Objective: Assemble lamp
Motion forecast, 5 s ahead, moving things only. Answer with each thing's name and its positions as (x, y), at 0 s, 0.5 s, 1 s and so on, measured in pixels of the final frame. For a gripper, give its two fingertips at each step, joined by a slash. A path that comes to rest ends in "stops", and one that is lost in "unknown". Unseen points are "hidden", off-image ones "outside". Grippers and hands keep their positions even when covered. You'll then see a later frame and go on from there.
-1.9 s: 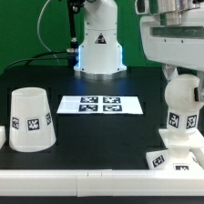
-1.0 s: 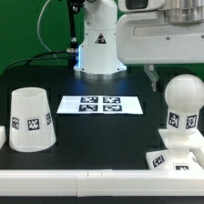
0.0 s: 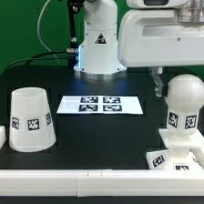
white lamp bulb: (184, 105) (183, 105) (185, 104) (187, 104) (190, 105) (180, 105) (172, 106) (166, 106) (163, 106) (165, 106) (167, 106)
white lamp base: (178, 156) (178, 156) (179, 155) (179, 155) (179, 155) (175, 155) (170, 156) (164, 156) (161, 156) stops
gripper: (168, 95)/outside (166, 94)/outside (172, 91)/outside (183, 89)/(202, 99) (200, 90)/outside (192, 88)/outside (185, 89)/outside (172, 87)/outside (171, 83)/outside (151, 74)/(199, 72) (151, 93)/(200, 91)

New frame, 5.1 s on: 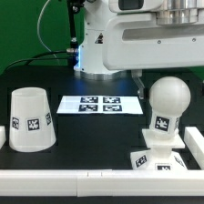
white lamp bulb: (168, 106) (167, 106) (166, 107) (171, 107) (179, 107) (183, 107) (183, 107) (184, 107) (185, 107) (184, 108) (183, 108)
white lamp base: (161, 156) (161, 156) (162, 156) (168, 156) (177, 156) (178, 156) stops
gripper: (150, 96)/(199, 94) (143, 103)/(191, 102) (148, 103)/(187, 102) (152, 102)/(188, 106) (168, 101)/(194, 108) (183, 100)/(194, 109) (174, 100)/outside (169, 103)/outside (163, 105)/outside (166, 105)/outside (164, 103)/outside

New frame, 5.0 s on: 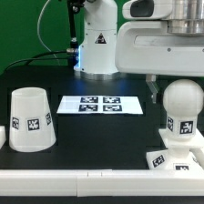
gripper: (164, 103)/outside (166, 101)/(199, 108) (178, 100)/(194, 110) (197, 98)/(201, 109) (179, 98)/outside (167, 100)/outside (164, 102)/outside (163, 104)/outside (168, 104)/outside (166, 102)/outside (171, 100)/(197, 108)

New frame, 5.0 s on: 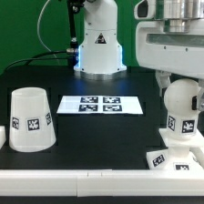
white lamp bulb: (183, 108) (182, 107) (178, 107) (173, 107) stops
white lamp base: (179, 156) (177, 155) (172, 153) (169, 154) stops
gripper: (171, 100)/(197, 108) (179, 99)/(187, 109) (187, 98)/(185, 108) (190, 94)/(189, 106) (189, 64)/(191, 68) (185, 64)/(191, 68) (127, 54)/(146, 56) (127, 55)/(146, 56) (69, 58)/(96, 60) (67, 66)/(95, 67) (42, 89)/(72, 94)

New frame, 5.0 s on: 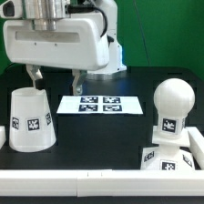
white lamp shade: (32, 120) (32, 120) (32, 120) (44, 113) (68, 94) (95, 67) (152, 29) (168, 37) (179, 71) (174, 88) (170, 104)
gripper: (42, 89)/(72, 94) (33, 98)/(63, 104) (38, 101)/(57, 105) (46, 102)/(48, 103) (103, 50)/(105, 50) (106, 46)/(109, 45) outside (191, 4)/(195, 3) outside (198, 69)/(201, 69) (194, 81)/(197, 81)

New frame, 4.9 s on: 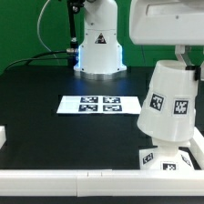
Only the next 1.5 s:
white lamp shade: (171, 102) (170, 114) (169, 114) (168, 113)
gripper: (195, 78)/(198, 78) (186, 80)/outside (171, 63)/outside (144, 12)/(196, 5)

